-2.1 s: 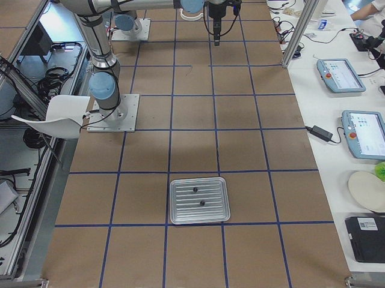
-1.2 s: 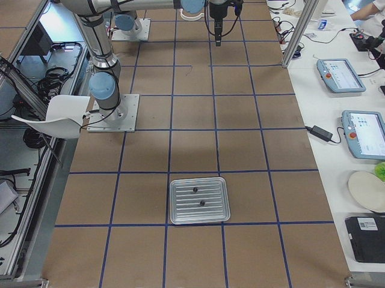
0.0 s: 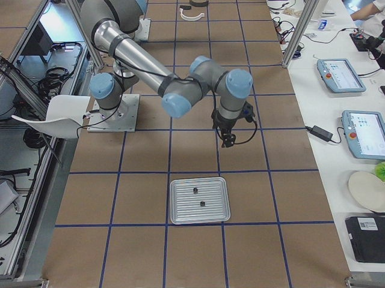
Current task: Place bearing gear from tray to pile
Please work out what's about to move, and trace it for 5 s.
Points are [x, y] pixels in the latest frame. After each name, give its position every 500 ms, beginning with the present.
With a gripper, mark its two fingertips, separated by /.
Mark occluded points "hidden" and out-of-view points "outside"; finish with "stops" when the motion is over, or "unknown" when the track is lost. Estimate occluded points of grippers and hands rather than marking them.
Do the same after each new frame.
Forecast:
small black bearing gear: [195, 190] [195, 190] hidden hidden hidden hidden hidden hidden hidden [212, 69] [209, 62]
robot's right gripper: [215, 129]/[224, 146] [204, 172]/[217, 187] [198, 181]/[209, 196] [192, 184]/[204, 199] [192, 185]/[202, 198] [194, 189]/[199, 195] [194, 190]/[197, 194] [204, 151]/[207, 156] [211, 102]/[212, 106] [212, 66]/[212, 69] [210, 53]/[210, 56]

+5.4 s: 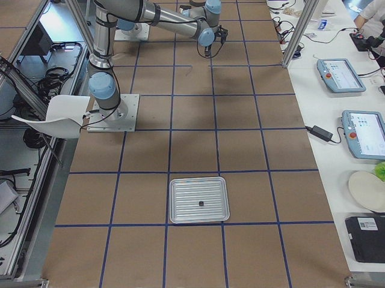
robot's left gripper: outside/[206, 0] outside/[207, 2] outside/[208, 4] [209, 11]/[209, 19] [209, 32]/[208, 41] [210, 48]/[208, 56] [208, 56]/[206, 64] [208, 59]/[206, 66] [207, 60]/[206, 66] [206, 62]/[206, 65] [209, 55]/[208, 57]
robot's right gripper: [208, 53]/[207, 56] [207, 55]/[206, 60] [214, 49]/[213, 60] [224, 49]/[224, 61] [229, 71]/[232, 85] [223, 122]/[229, 140] [204, 175]/[212, 194] [198, 194]/[207, 212] [197, 195]/[206, 211] [197, 196]/[205, 211] [198, 199]/[204, 209]

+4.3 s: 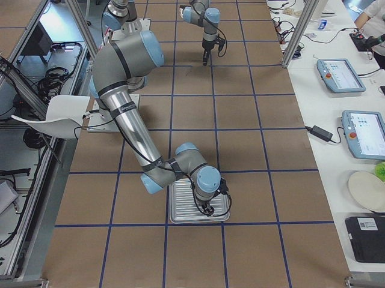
small black bearing gear: hidden hidden hidden hidden [221, 118] [220, 73] [213, 66] [205, 59] stops
robot's left gripper: [207, 61]/[205, 65] [207, 61]/[207, 63] [214, 39]/[214, 41] [218, 9]/[218, 11] outside [204, 2]/[204, 4] [201, 6]/[201, 8] [198, 10]/[198, 11] [198, 7]/[198, 12] outside/[207, 5] [218, 1]/[219, 9]
robot's right gripper: [196, 195]/[205, 211] [198, 198]/[204, 210] [200, 202]/[202, 206] [209, 175]/[211, 180] [222, 109]/[224, 113] [220, 64]/[220, 67] [212, 53]/[211, 55] [206, 55]/[204, 59] [215, 50]/[212, 60] [224, 50]/[223, 62] [217, 41]/[218, 53]

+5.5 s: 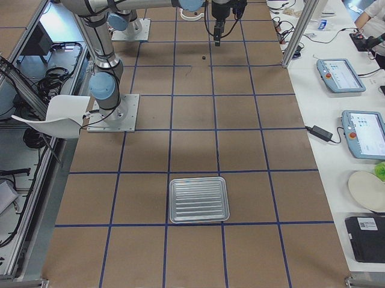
robot's left gripper: [219, 26]/[219, 34] [211, 44]/[210, 51] [207, 51]/[206, 59] [205, 53]/[205, 60] [204, 54]/[204, 61] [204, 57]/[203, 61] [205, 57]/[205, 59] [211, 35]/[211, 37] [212, 7]/[212, 9] outside [203, 2]/[202, 3]

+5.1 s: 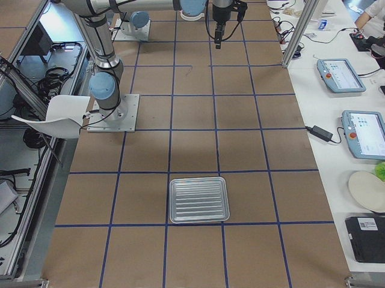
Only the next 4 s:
robot's left gripper: [202, 3]/[202, 5] [200, 9]/[200, 10] [199, 10]/[199, 11] [200, 7]/[198, 11] outside/[203, 2] outside outside outside outside

